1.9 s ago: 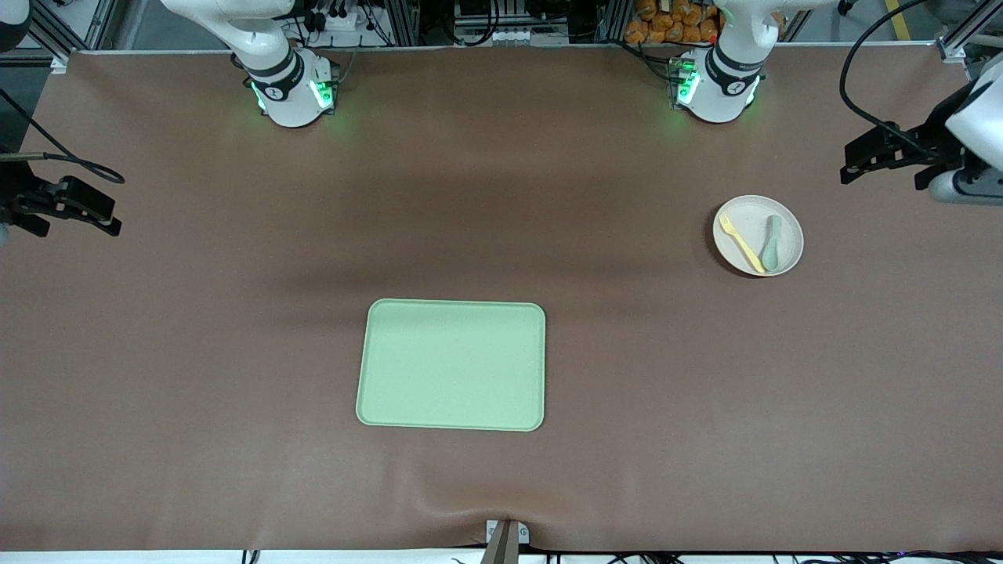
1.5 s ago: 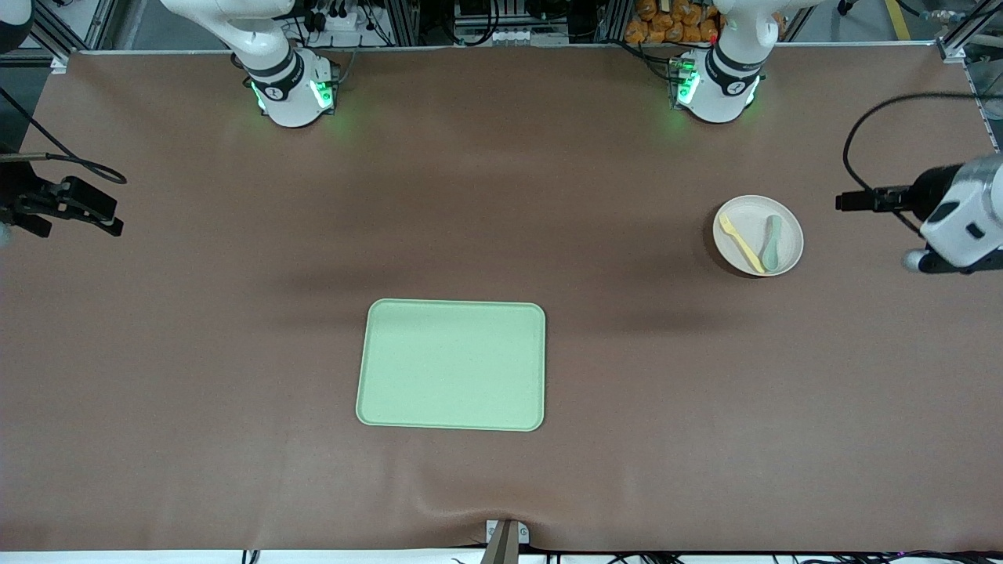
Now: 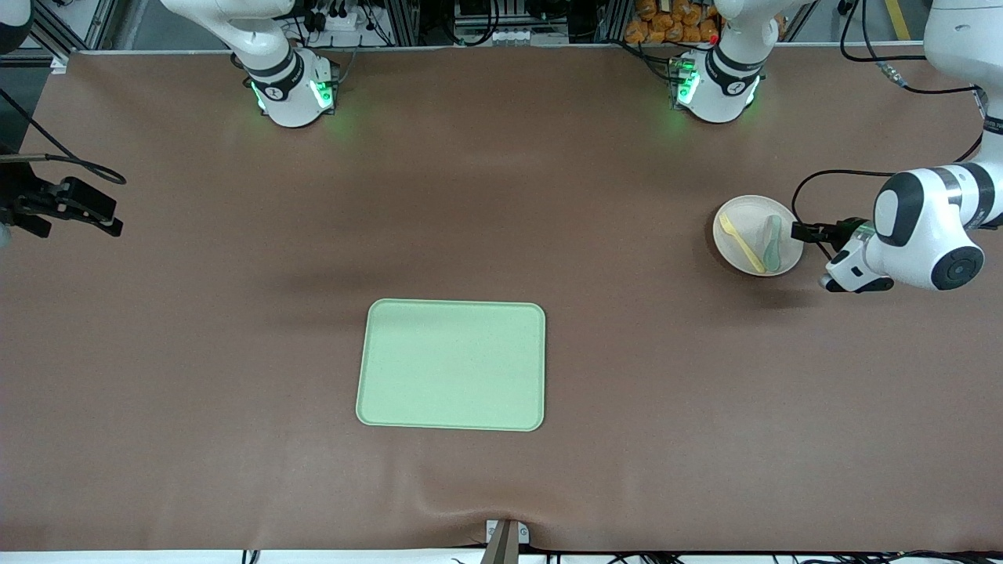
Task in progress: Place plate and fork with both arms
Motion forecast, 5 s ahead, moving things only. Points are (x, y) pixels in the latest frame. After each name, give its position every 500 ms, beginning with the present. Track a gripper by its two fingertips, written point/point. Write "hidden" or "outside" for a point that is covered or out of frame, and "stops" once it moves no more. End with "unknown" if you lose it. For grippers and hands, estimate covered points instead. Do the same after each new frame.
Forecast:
round beige plate: (758, 235) (758, 235) (758, 235) (758, 235) (759, 236) (758, 247) (752, 271) (723, 290) (670, 303) (578, 316) (514, 328)
yellow fork: (741, 244) (741, 244) (741, 244) (741, 244) (742, 245) (743, 255) (738, 279) (709, 297) (656, 308) (567, 319) (506, 329)
pale green spoon: (771, 243) (771, 243) (771, 243) (771, 243) (772, 244) (775, 254) (771, 277) (744, 295) (691, 310) (597, 324) (533, 333)
robot's left gripper: (795, 227)/(836, 226) (786, 242)/(824, 241) (787, 242)/(822, 241) (788, 242)/(817, 241) (791, 243)/(810, 243) (797, 245)/(801, 245) (801, 266)/(803, 266) (784, 293)/(786, 293) (730, 307)/(732, 308) (617, 320)/(619, 320) (554, 326)/(556, 327)

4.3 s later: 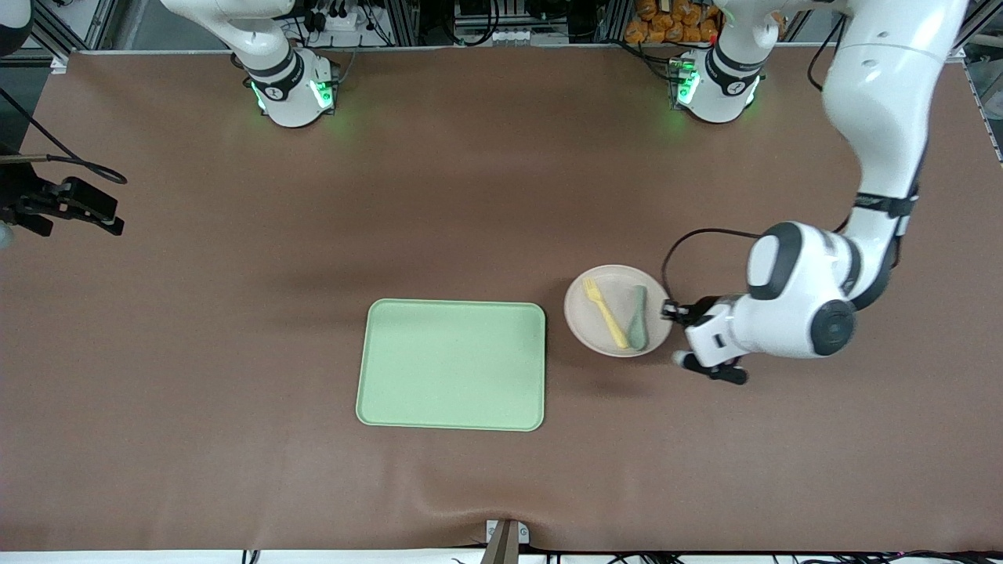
round beige plate: (617, 310) (534, 323) (496, 334) (476, 344) (472, 355) stops
yellow fork: (605, 313) (526, 325) (489, 334) (473, 342) (467, 355) stops
pale green spoon: (638, 318) (553, 330) (516, 337) (496, 345) (491, 357) stops
robot's left gripper: (665, 315)/(667, 315) (575, 325)/(577, 326) (540, 331)/(542, 331) (520, 337)/(522, 337) (513, 348)/(516, 348) (502, 352)/(528, 353) (514, 335)/(557, 338) (649, 307)/(705, 306) (754, 228)/(821, 234) (823, 196)/(892, 201) (843, 193)/(913, 196)
robot's right gripper: (52, 229)/(118, 229) (52, 229)/(119, 228) (52, 229)/(119, 228) (52, 229)/(119, 228) (53, 229)/(119, 228) (53, 229)/(119, 229) (64, 235)/(129, 235) (104, 254)/(165, 251) (206, 286)/(259, 275) (316, 340)/(365, 323) (409, 363)/(453, 348)

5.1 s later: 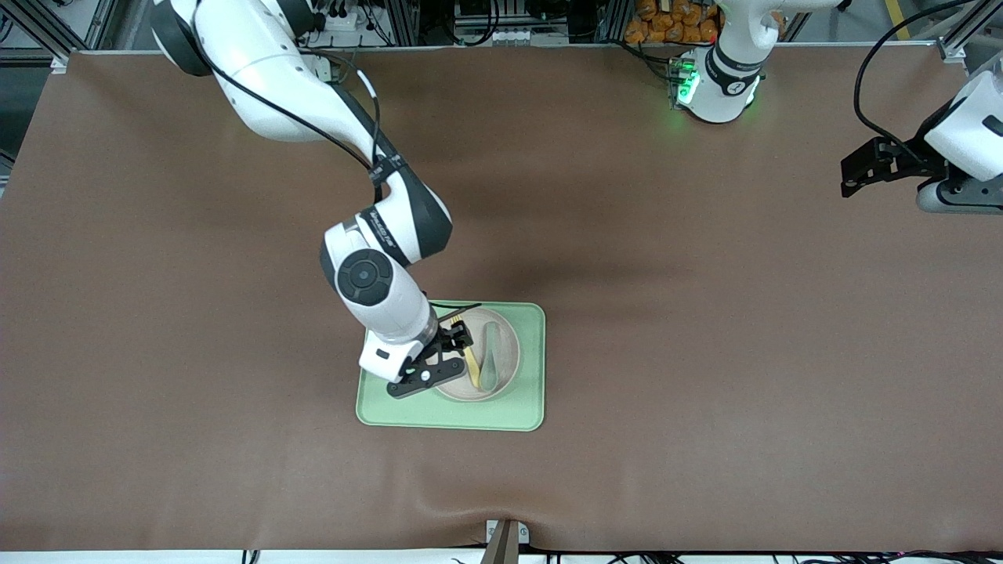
yellow fork: (467, 351) (467, 351) (467, 351) (468, 350) (470, 350) (455, 353) (425, 364) (398, 371) stops
robot's left gripper: (846, 192)/(916, 194) (847, 187)/(917, 189) (837, 173)/(908, 177) (837, 173)/(908, 176) (840, 166)/(910, 169) (846, 155)/(917, 157) stops
robot's right gripper: (418, 365)/(459, 351) (445, 359)/(473, 347) (447, 356)/(469, 346) (445, 353)/(467, 343) (452, 350)/(467, 342) (450, 347)/(456, 344) (420, 360)/(426, 358) (389, 363)/(396, 362) (385, 360)/(396, 360) (349, 366)/(391, 366) (302, 372)/(345, 372)

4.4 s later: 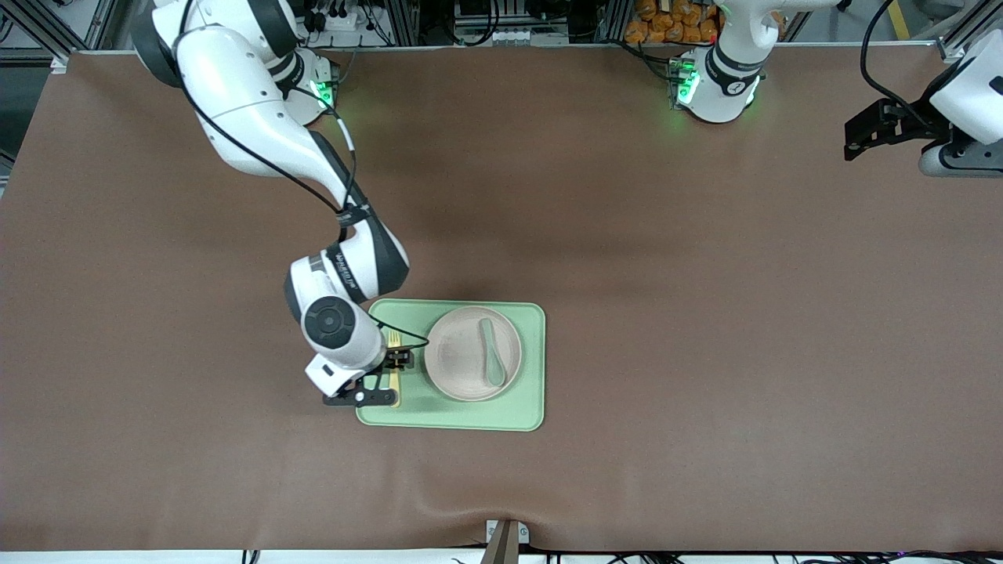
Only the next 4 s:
robot's right gripper: (360, 365)/(398, 364) (310, 375)/(353, 375) (266, 364)/(315, 362) (198, 325)/(255, 318) (138, 255)/(199, 253) (127, 211)/(189, 210) (102, 228)/(166, 228) (85, 225)/(152, 225) (92, 219)/(157, 219)

